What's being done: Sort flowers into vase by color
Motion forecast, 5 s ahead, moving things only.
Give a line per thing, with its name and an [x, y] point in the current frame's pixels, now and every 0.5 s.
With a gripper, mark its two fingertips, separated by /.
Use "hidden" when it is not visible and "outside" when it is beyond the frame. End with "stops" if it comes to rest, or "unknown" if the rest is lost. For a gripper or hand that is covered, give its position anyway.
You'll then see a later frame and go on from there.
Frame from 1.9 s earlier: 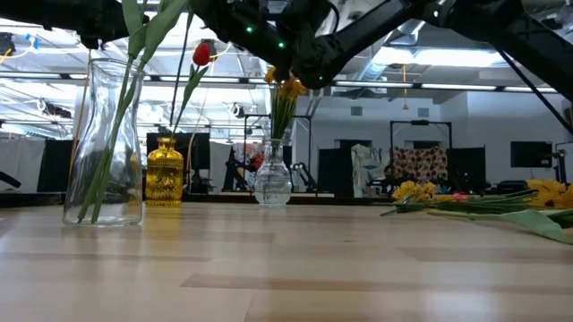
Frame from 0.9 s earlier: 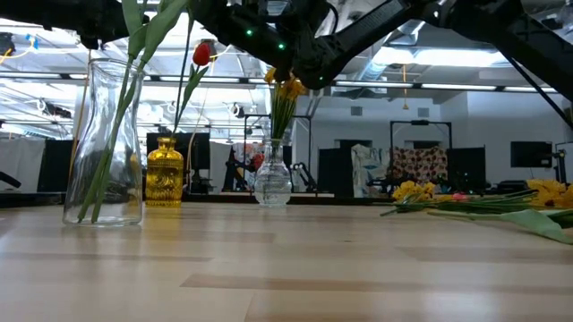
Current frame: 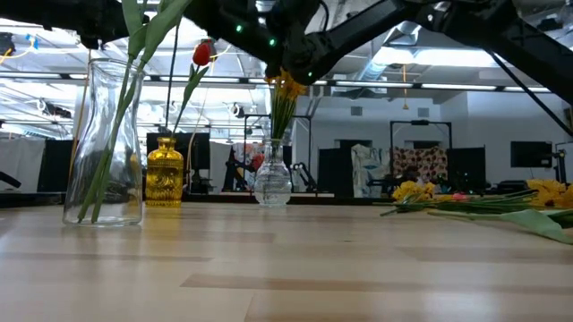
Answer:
red tulip with upright leaves: [176, 38] [176, 46] [173, 54] [171, 62] [169, 70] [169, 84] [167, 93] stops
robot's left gripper: [146, 31]/[149, 23] [146, 31]/[149, 23] [146, 31]/[149, 23] [146, 31]/[149, 23] [146, 31]/[149, 23] [146, 31]/[149, 23] [145, 28]/[149, 20] [145, 28]/[149, 20] [145, 28]/[149, 20] [142, 16]/[145, 8] [143, 19]/[146, 11]
robot's right gripper: outside [179, 6]/[180, 7] [177, 12]/[177, 12] [169, 36]/[170, 36] [165, 47]/[167, 48] [163, 51]/[167, 52] [162, 69]/[173, 73] [166, 70]/[177, 75] [190, 78]/[199, 82] [267, 61]/[271, 70] [353, 75]/[357, 81]

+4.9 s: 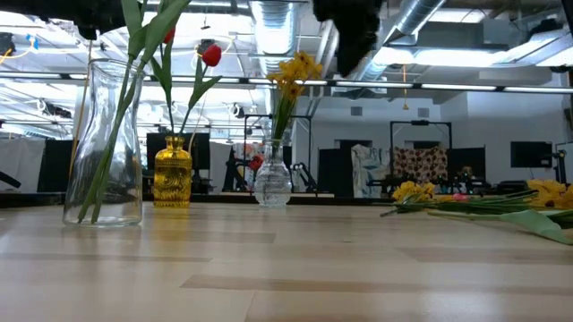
wide yellow flower bunch: [510, 199] [510, 199] [510, 199] [510, 199] [510, 199] [510, 199] [512, 191] [508, 165] [467, 129] [403, 93] [339, 57]
robot's left gripper: [143, 20]/[146, 11] [143, 19]/[146, 11] [143, 23]/[146, 14] [143, 23]/[146, 15] [143, 23]/[146, 15] [143, 23]/[146, 14] [143, 23]/[146, 14] [145, 18]/[145, 6] outside outside outside
robot's right gripper: [339, 71]/[344, 77] [397, 101]/[401, 104] [429, 152]/[432, 149] [455, 187]/[455, 180] [462, 208]/[459, 198] [462, 212]/[460, 208] [465, 209]/[464, 208] [460, 174]/[459, 173] [410, 128]/[408, 126] [331, 80]/[328, 78] [302, 49]/[300, 46]

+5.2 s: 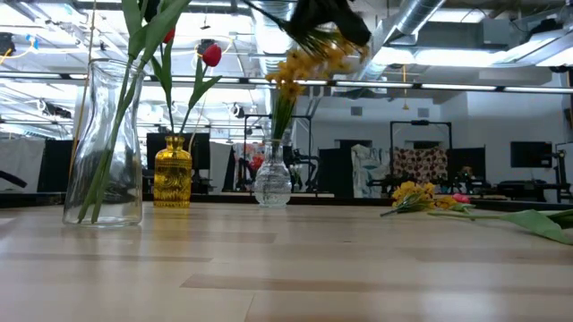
wide yellow flower bunch: [313, 43] [298, 18] [297, 13] [291, 10] [289, 9] [288, 8] [285, 2] [264, 1] [257, 6] stops
robot's left gripper: outside outside [242, 5]/outside [248, 6]/outside [262, 10]/outside [264, 2]/outside outside outside [266, 2]/outside outside outside
robot's right gripper: [291, 35]/[289, 31] [276, 9]/[275, 5] [271, 2]/outside [267, 0]/outside [267, 1]/outside [267, 1]/outside [268, 1]/outside [269, 7]/outside outside outside outside/[279, 2]

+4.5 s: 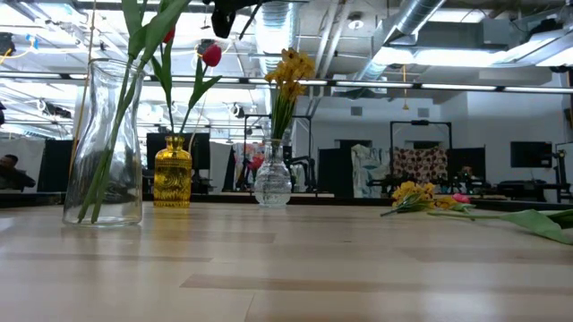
robot's right gripper: outside outside/[279, 2] outside outside outside [259, 11]/[260, 12] [257, 10]/[258, 11] [260, 17]/[262, 18] [260, 17]/[262, 19] [258, 14]/[264, 21] [268, 3]/[277, 13]

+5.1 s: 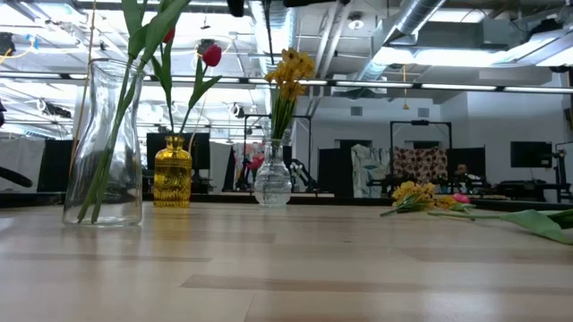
wide yellow flower bunch: [267, 9] [267, 16] [267, 23] [268, 31] [272, 40] [273, 42] [275, 44] [276, 49] [278, 54] [279, 60] [279, 62]
robot's left gripper: outside outside [259, 8]/[259, 8] [274, 38]/[274, 37] [277, 42]/[277, 42] [273, 48]/[273, 48] [276, 47]/[276, 47] [282, 54]/[282, 54] [280, 58]/[280, 58] stops
robot's right gripper: outside/[284, 8] outside/[312, 7] [301, 15]/[308, 23] [302, 17]/[309, 26] stops

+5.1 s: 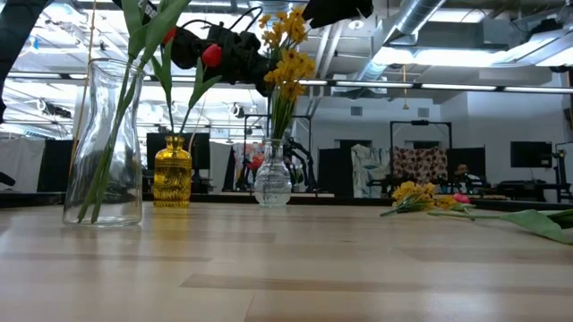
wide yellow flower bunch: [278, 62] [280, 62] [286, 59] [288, 60] [289, 63] [293, 72] [287, 80] [282, 87] [274, 95] [268, 97] [266, 98]
robot's left gripper: [283, 61]/[283, 61] [283, 63]/[283, 63] [291, 60]/[291, 60] [291, 61]/[291, 61] [292, 64]/[292, 64] [298, 69]/[296, 66] [291, 60]/[288, 54] [286, 60]/[281, 49] [271, 45]/[266, 31] [241, 16]/[236, 2] [191, 11]/outside
robot's right gripper: [303, 20]/[311, 28] [303, 20]/[311, 28] [303, 21]/[311, 29] [303, 21]/[311, 29] [303, 21]/[311, 29] [303, 21]/[311, 29] [303, 21]/[311, 29] [303, 21]/[311, 29] [303, 21]/[311, 29] [310, 17]/[317, 25] [345, 52]/[353, 58]

